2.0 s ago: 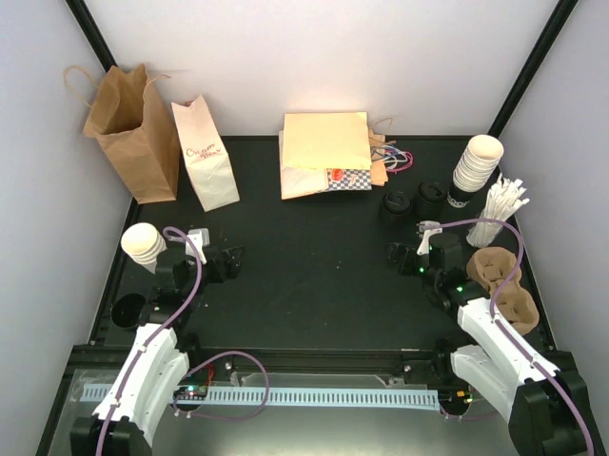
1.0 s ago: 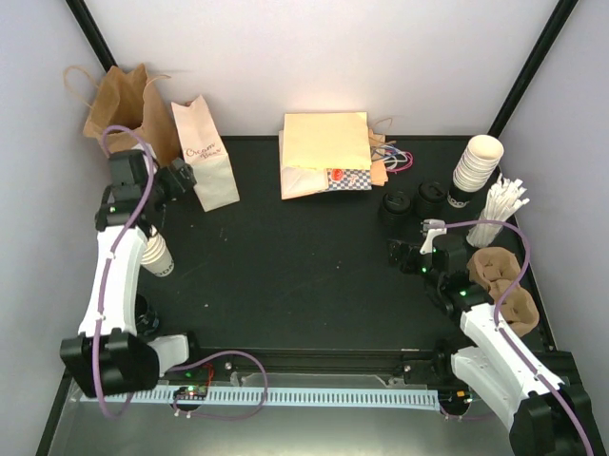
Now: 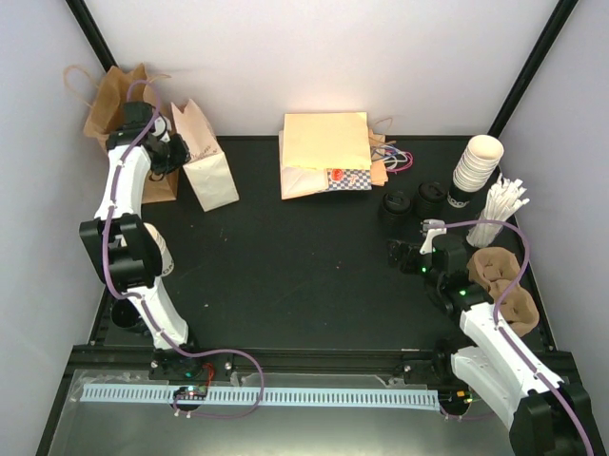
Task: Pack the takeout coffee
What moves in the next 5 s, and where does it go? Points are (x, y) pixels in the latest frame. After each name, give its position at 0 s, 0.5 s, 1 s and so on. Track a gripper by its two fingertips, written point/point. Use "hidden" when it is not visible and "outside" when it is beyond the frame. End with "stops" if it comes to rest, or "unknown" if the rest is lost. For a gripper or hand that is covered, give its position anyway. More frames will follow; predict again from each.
white printed paper bag with orange handles: (207, 157) (199, 163) (228, 142) (270, 165) (295, 189) (305, 207) (326, 233) (337, 248) (340, 251) (341, 253) (334, 243)
robot's left gripper: (185, 160)/(188, 159) (185, 170)/(185, 170) (207, 187)/(207, 187) (233, 216)/(233, 216) (247, 237)/(247, 237) (258, 253)/(258, 253) (274, 268)/(274, 268) (283, 281)/(283, 281) (284, 283)/(284, 283) (285, 284)/(285, 284) (275, 267)/(294, 299)
robot's right gripper: (388, 242)/(417, 245) (387, 243)/(417, 246) (391, 240)/(422, 244) (411, 208)/(443, 215) (407, 195)/(440, 199) (407, 192)/(441, 198) (411, 184)/(444, 196) (408, 186)/(433, 200) (396, 174)/(412, 192) (385, 173)/(391, 187) (385, 176)/(385, 176)

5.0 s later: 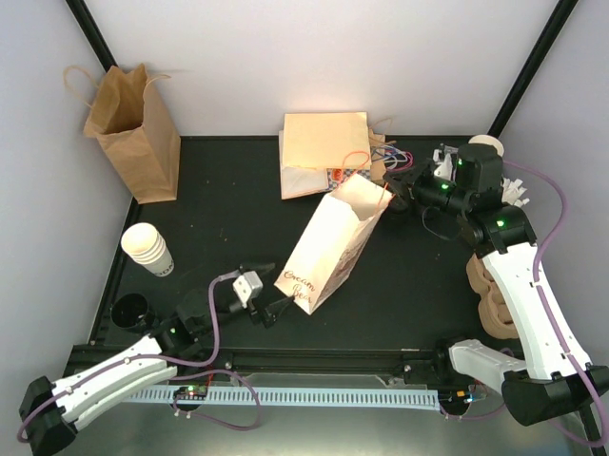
white printed paper bag with orange handles: (333, 242) (341, 242) (356, 231) (368, 236) (375, 242) (375, 242) (360, 238) (329, 231) (298, 223) (275, 219) (259, 219)
robot's left gripper: (274, 265)/(294, 296) (237, 226)/(267, 241) (211, 200)/(246, 205) (253, 218)/(278, 226) (311, 200)/(332, 210) (347, 183)/(362, 192) (362, 186)/(370, 191) (354, 184)/(354, 184) (295, 171)/(295, 171) (252, 170)/(252, 170) (230, 164)/(230, 164)
robot's right gripper: (385, 176)/(385, 176) (375, 183)/(375, 183) (356, 156)/(356, 156) (363, 197)/(363, 197) (366, 202)/(366, 202) (368, 204)/(368, 204) (370, 202)/(370, 202) (372, 202)/(377, 203) (365, 200)/(384, 201) (366, 206)/(389, 204) (368, 209)/(392, 208)

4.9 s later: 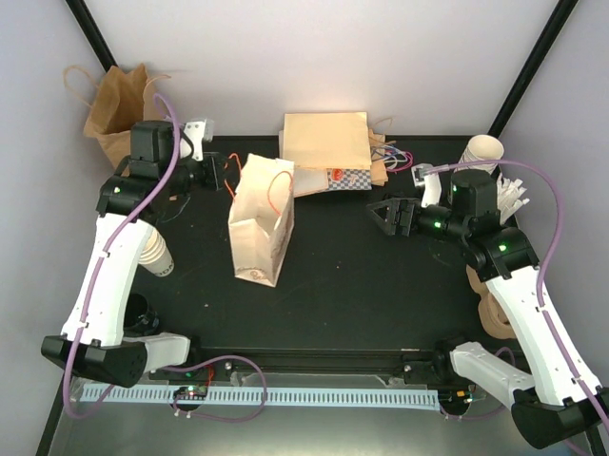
white printed paper bag with orange handles: (262, 219) (245, 219) stops
robot's left gripper: (231, 164)/(231, 164) (198, 165)/(233, 167) (219, 192)/(246, 211) (297, 229)/(321, 256) (307, 241)/(335, 262) (305, 244)/(328, 266) (315, 251)/(336, 274) (326, 261)/(345, 284) (326, 265)/(344, 288) (324, 270)/(342, 294) (322, 270)/(341, 294)
robot's right gripper: (367, 209)/(392, 208) (371, 212)/(397, 212) (379, 215)/(410, 219) (390, 222)/(424, 231) (413, 236)/(447, 248) (418, 237)/(453, 253) (415, 239)/(448, 256) (440, 244)/(472, 266) (507, 252)/(526, 286) (505, 261)/(518, 297) (498, 270)/(509, 299)

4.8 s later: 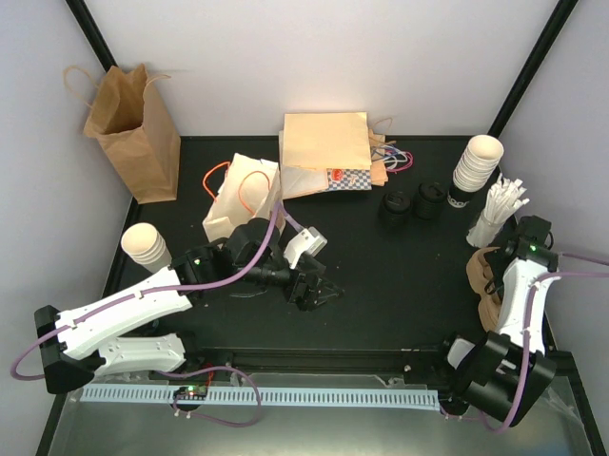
brown pulp cup carrier: (503, 289) (503, 289) (503, 289) (503, 289) (504, 288) (498, 284) (453, 273) (416, 265) stops
brown pulp cup carrier: (502, 292) (502, 292) (502, 292) (502, 292) (503, 290) (497, 287) (452, 276) (415, 268) stops
robot's right gripper: (499, 266)/(512, 301) (502, 275)/(509, 292) (502, 274)/(511, 296) (500, 279)/(508, 297) (502, 281)/(508, 295) (502, 277)/(508, 291) (459, 266)/(469, 277) (411, 258)/(425, 263) (409, 256)/(427, 262) (409, 256)/(423, 261) (404, 250)/(421, 253)

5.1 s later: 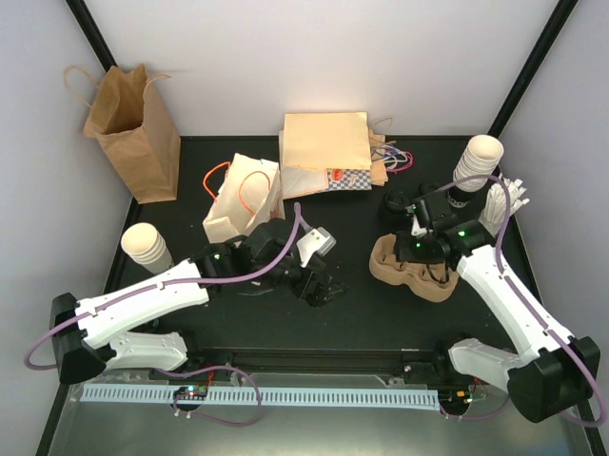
robot's left gripper: (323, 267)/(346, 290) (307, 255)/(333, 274) (304, 256)/(331, 275) (305, 256)/(331, 275) (305, 256)/(332, 275) (307, 256)/(333, 275) (321, 259)/(346, 271) (346, 253)/(362, 257) (352, 250)/(363, 252) (359, 249)/(369, 250) (359, 252)/(368, 252)
robot's right gripper: (394, 250)/(411, 251) (363, 257)/(378, 253) (368, 257)/(379, 253) (371, 261)/(376, 259) (373, 261)/(375, 260) stops

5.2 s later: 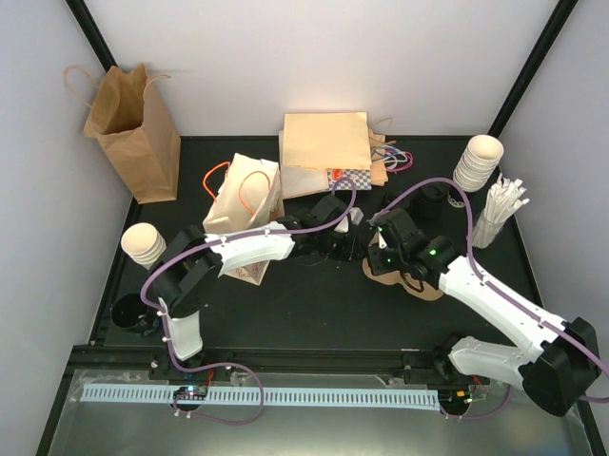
brown pulp cup carrier: (405, 266) (405, 264) (406, 264) (406, 263) (406, 263) (406, 263) (407, 262) (407, 260) (408, 258) (411, 250) (413, 237)
robot's right gripper: (372, 255)/(373, 254) (376, 245)/(378, 245) (373, 248)/(381, 246) (381, 248)/(410, 245) (386, 246)/(424, 249) (384, 248)/(420, 253) (388, 256)/(418, 261) (396, 261)/(413, 264) (400, 259)/(415, 263) (403, 248)/(418, 252) (406, 234)/(422, 237)

